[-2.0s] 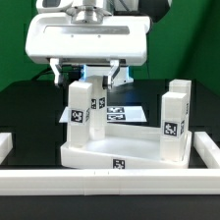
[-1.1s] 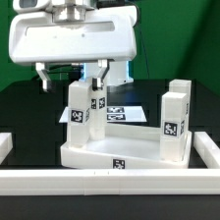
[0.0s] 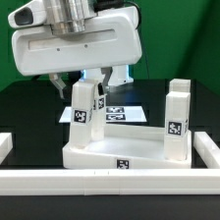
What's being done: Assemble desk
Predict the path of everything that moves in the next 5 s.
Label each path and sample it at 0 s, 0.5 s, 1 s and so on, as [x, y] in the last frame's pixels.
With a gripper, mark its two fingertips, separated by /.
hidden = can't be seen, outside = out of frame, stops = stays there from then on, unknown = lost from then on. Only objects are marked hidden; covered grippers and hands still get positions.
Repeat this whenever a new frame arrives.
white desk top: [129, 148] [133, 149] [134, 149] [133, 149] [134, 149] [136, 149] [137, 149] [141, 149] [146, 150] stops
white desk leg: [82, 115] [81, 117] [81, 117] [82, 117] [82, 118] [83, 118] [83, 119] [88, 120] [94, 122] stops
white desk leg: [177, 126] [182, 126] [183, 127] [181, 128] [183, 128] [185, 127] [188, 126] [192, 125] [196, 123] stops
white desk leg: [178, 112] [181, 112] [182, 113] [183, 114] [183, 114] [183, 113] [183, 112] [182, 112] stops
gripper: [67, 97]/[103, 94] [80, 96]/[95, 96] [86, 97]/[93, 99] [91, 98]/[92, 103] [80, 102]/[100, 104] [63, 99]/[99, 95] [69, 98]/[93, 96] [80, 97]/[91, 98] [97, 98]/[98, 102] [88, 99]/[113, 101] [79, 102]/[116, 99]

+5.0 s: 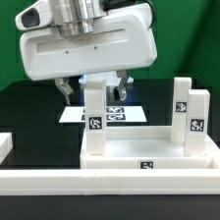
white desk top: [146, 150] [146, 150] [146, 151] [148, 153] [148, 154] [148, 154] [148, 154] [149, 155] [149, 156] stops
white desk leg: [96, 122] [94, 123] [97, 123] [99, 123] [96, 128] [96, 128] [94, 128] [93, 128] [94, 130] stops
white desk leg: [97, 112] [96, 113] [95, 113] [95, 114] [95, 115] [95, 115] [95, 116] [96, 116] stops
white desk leg: [197, 123] [197, 123] [197, 123] [201, 126] [200, 127] [200, 127] [201, 127] [201, 128] [202, 130] stops
white desk leg: [181, 111] [179, 111] [178, 112] [183, 114] [182, 114] [182, 114] [183, 114] [185, 115] [185, 116] stops
gripper: [79, 102]/[116, 99] [84, 104]/[110, 101] [92, 101]/[103, 103] [101, 101]/[103, 103] [89, 106]/[120, 105] [72, 113]/[116, 107] [81, 115]/[104, 112] [80, 112]/[97, 113] [90, 110]/[95, 114] [88, 110]/[102, 116] [79, 110]/[113, 112]

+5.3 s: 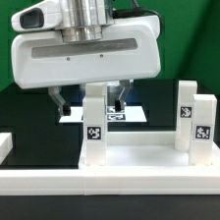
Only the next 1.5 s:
white desk leg: [203, 130] [203, 130] [200, 124] [201, 128]
gripper: [70, 113]/[115, 110] [83, 112]/[103, 112] [86, 110]/[97, 112] [94, 110]/[98, 114]

